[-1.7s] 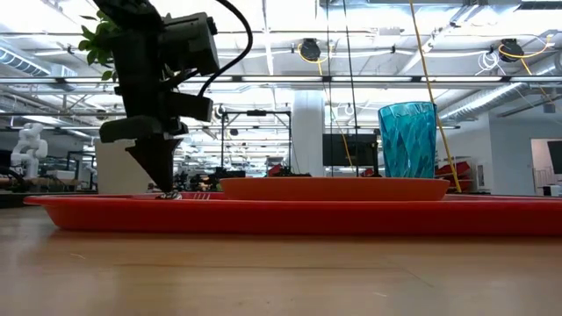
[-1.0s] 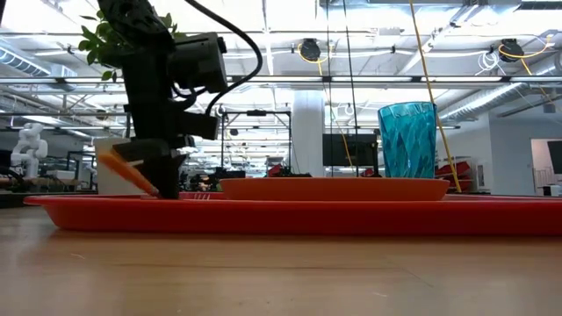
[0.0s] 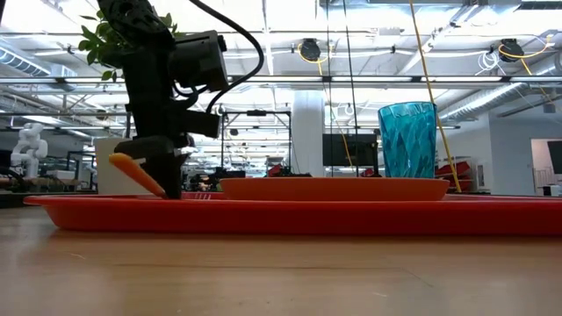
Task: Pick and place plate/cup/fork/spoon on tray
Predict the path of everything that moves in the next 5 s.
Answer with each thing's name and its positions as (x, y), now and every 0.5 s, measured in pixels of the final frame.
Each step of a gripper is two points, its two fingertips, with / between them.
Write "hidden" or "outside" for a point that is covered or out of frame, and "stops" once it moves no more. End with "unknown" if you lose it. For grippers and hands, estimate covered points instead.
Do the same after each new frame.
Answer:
spoon with orange handle: (145, 180) (143, 180) (142, 181) (140, 182) (140, 191) (148, 199) (156, 201) stops
robot's left gripper: (178, 206)/(177, 207) (173, 207)/(171, 208) (177, 206)/(175, 208) (178, 206)/(177, 207) (177, 205)/(176, 207) (184, 195)/(182, 197) (183, 173)/(181, 174) (147, 177)/(145, 178) (133, 189)/(130, 190) (130, 206)/(126, 208) (136, 206)/(133, 207)

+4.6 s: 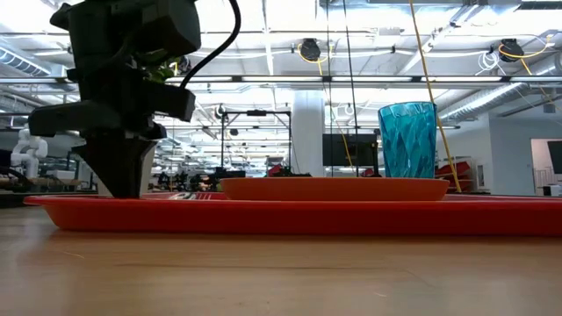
spoon with orange handle: (156, 201) (156, 201) (160, 201) (163, 202) stops
robot's left gripper: (133, 206)/(129, 207) (130, 207)/(127, 208) (178, 174)/(176, 175) (180, 201)/(178, 203) (185, 201)/(182, 203) (182, 197)/(179, 199) (175, 200)/(173, 202) (180, 206)/(178, 208) (187, 205)/(185, 207) (169, 206)/(168, 207) (160, 201)/(157, 201)

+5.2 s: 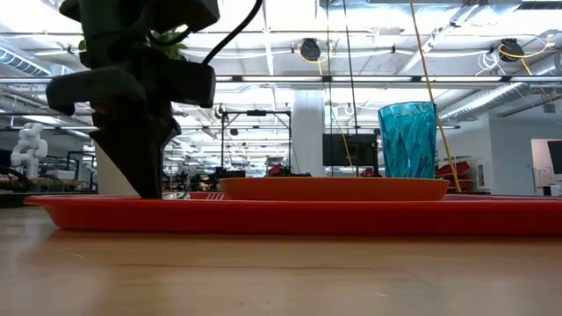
robot's left gripper: (157, 200)/(154, 201) (151, 200)/(148, 200) (145, 202)/(140, 202) (132, 211)/(128, 212) (192, 142)/(190, 141) (189, 160)/(188, 160) (187, 192)/(185, 192) (186, 196)/(183, 196) (219, 147)/(217, 147) (206, 35)/(205, 33) (182, 67)/(180, 66)
robot's right gripper: outside outside outside outside outside outside outside outside outside outside (433, 14)/(433, 14)

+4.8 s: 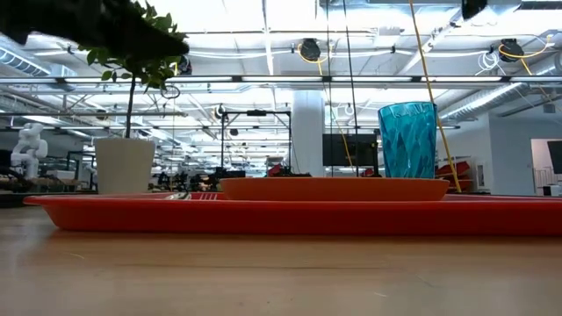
robot's left gripper: (190, 47)/(188, 45) (179, 73)/(178, 71) (176, 87)/(175, 85) (165, 93)/(163, 91) (160, 97)/(158, 95) (160, 114)/(158, 112) stops
robot's right gripper: outside (440, 26)/(440, 26) (456, 45)/(456, 45) (449, 46)/(449, 46) (450, 53)/(450, 53) (451, 78)/(451, 78) stops

